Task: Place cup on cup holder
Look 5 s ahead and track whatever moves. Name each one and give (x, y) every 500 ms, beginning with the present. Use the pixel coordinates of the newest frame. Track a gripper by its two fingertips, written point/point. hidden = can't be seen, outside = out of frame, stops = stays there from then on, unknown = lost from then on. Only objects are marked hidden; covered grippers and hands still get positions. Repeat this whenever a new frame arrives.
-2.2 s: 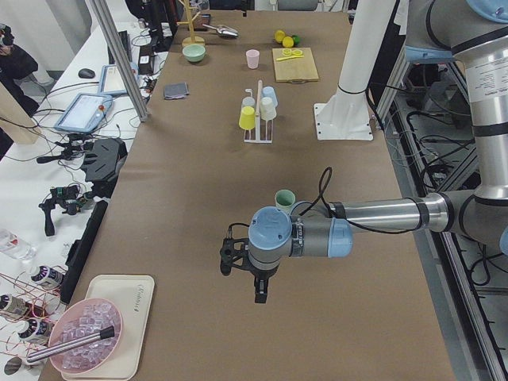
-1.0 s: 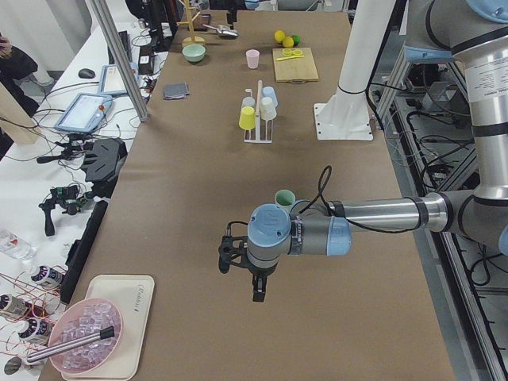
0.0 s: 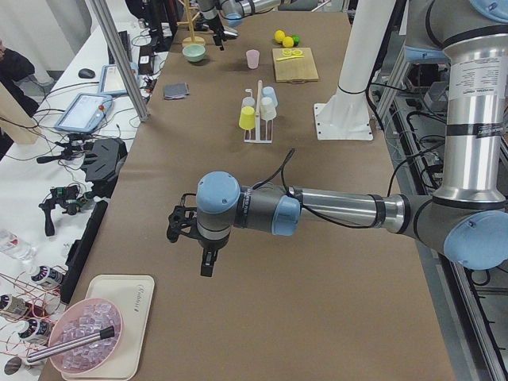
robot's left gripper: (208, 271)/(214, 241) (200, 273)/(207, 245) (167, 269)/(175, 243) (165, 246)/(173, 224) (172, 218)/(177, 199) (184, 204)/(188, 185) (204, 204)/(210, 185) (223, 206)/(227, 186) (236, 203)/(238, 185) (241, 211)/(244, 193) (247, 210)/(249, 191)
robot's right gripper: (222, 49)/(224, 41) (228, 56)/(228, 48) (236, 58)/(234, 50) (240, 60)/(240, 52) (243, 61)/(243, 53) (246, 63)/(246, 55) (249, 64)/(248, 56) (251, 65)/(250, 57) (252, 66)/(252, 58) (253, 66)/(252, 60) (248, 62)/(248, 56)

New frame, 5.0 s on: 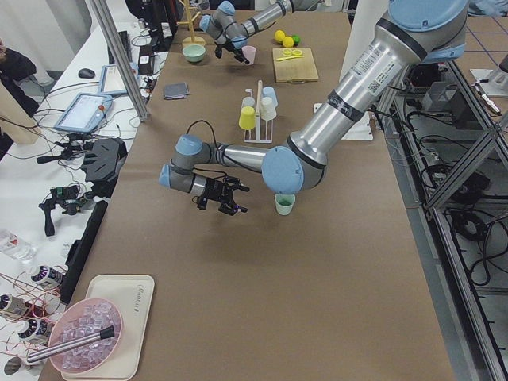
pink cup: (248, 55) (242, 48) (240, 45) (239, 45) (239, 45) (239, 42) (240, 40) (239, 43) (237, 46) (237, 49) (239, 53)
robot's left gripper: (247, 210)/(249, 191) (249, 207)/(249, 188) (257, 204)/(256, 185) (265, 207)/(264, 188) (270, 208)/(268, 189) (273, 210)/(271, 192) (275, 211)/(273, 193) (282, 208)/(280, 192) (288, 209)/(286, 194) (288, 207)/(286, 194) (282, 204)/(279, 191)
robot's right gripper: (248, 62)/(248, 56) (241, 55)/(240, 49) (238, 50)/(237, 48) (239, 50)/(236, 52) (240, 48)/(235, 53) (243, 43)/(236, 51) (242, 38)/(233, 46) (241, 38)/(230, 45) (241, 42)/(229, 46) (242, 45)/(230, 48) (245, 49)/(232, 51)

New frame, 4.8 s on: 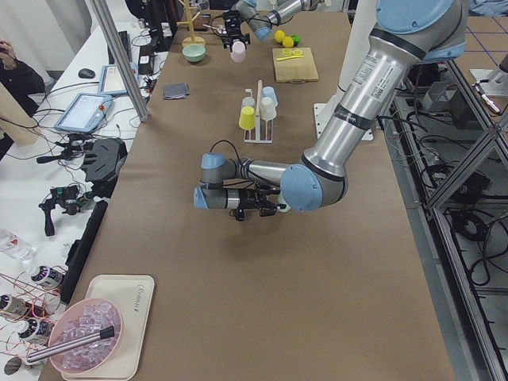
pink cup: (238, 52) (242, 57) (242, 63) (243, 69) (246, 75) (249, 80) (249, 89) (248, 97) stops
green cup: (285, 200) (273, 191) (244, 181) (221, 169) (204, 156) (187, 143) (181, 134) (177, 124) (199, 110) (217, 102) (230, 100)
robot's left gripper: (285, 206)/(282, 193) (270, 198)/(267, 185) (240, 185)/(239, 170) (212, 179)/(212, 164) (188, 158)/(191, 143) (180, 149)/(186, 134) (181, 147)/(189, 133) (179, 133)/(188, 119) (200, 115)/(209, 101) (217, 113)/(225, 100) (229, 111)/(238, 99)
robot's right gripper: (244, 48)/(231, 50) (248, 53)/(235, 55) (251, 59)/(238, 61) (248, 65)/(235, 66) (253, 72)/(239, 73) (257, 77)/(244, 79) (259, 79)/(246, 81) (260, 77)/(242, 80) (253, 70)/(234, 72) (250, 55)/(233, 61) (246, 41)/(232, 53)

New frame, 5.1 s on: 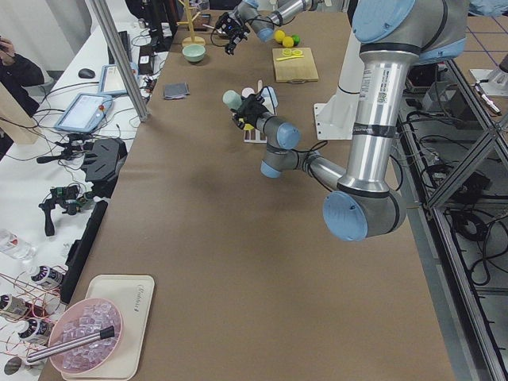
green cup: (233, 100) (241, 100) (250, 99) (258, 100) (265, 102) (269, 103) (267, 104) (265, 104) (264, 107) (268, 117) (269, 119)
robot's left gripper: (232, 110)/(241, 98) (244, 114)/(253, 103) (251, 113)/(261, 103) (258, 107)/(269, 98) (268, 109)/(279, 100) (266, 110)/(276, 101) (262, 106)/(271, 97) (261, 109)/(270, 100) (260, 112)/(269, 103) (258, 111)/(268, 103) (254, 114)/(268, 101)
robot's right gripper: (244, 39)/(232, 53) (237, 44)/(234, 59) (240, 59)/(246, 67) (244, 62)/(255, 63) (255, 60)/(262, 56) (254, 49)/(255, 43) (257, 44)/(254, 39) (257, 40)/(253, 34) (254, 35)/(253, 27) (253, 27)/(254, 19) (251, 23)/(253, 15)

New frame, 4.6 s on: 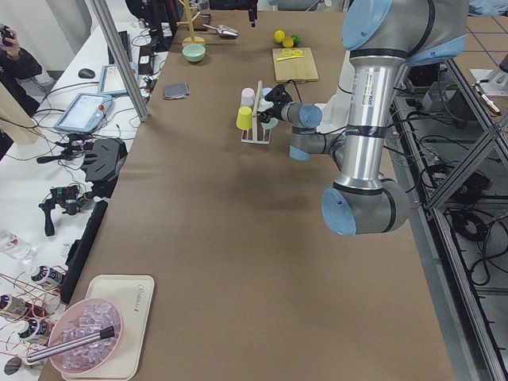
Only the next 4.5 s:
robot's left gripper: (258, 112)/(269, 102) (254, 115)/(268, 102) (223, 138)/(236, 126) (178, 169)/(191, 155) (157, 196)/(169, 180) (159, 231)/(171, 211) (193, 272)/(201, 248) (216, 289)/(220, 261) (229, 291)/(230, 262) (231, 291)/(231, 262)

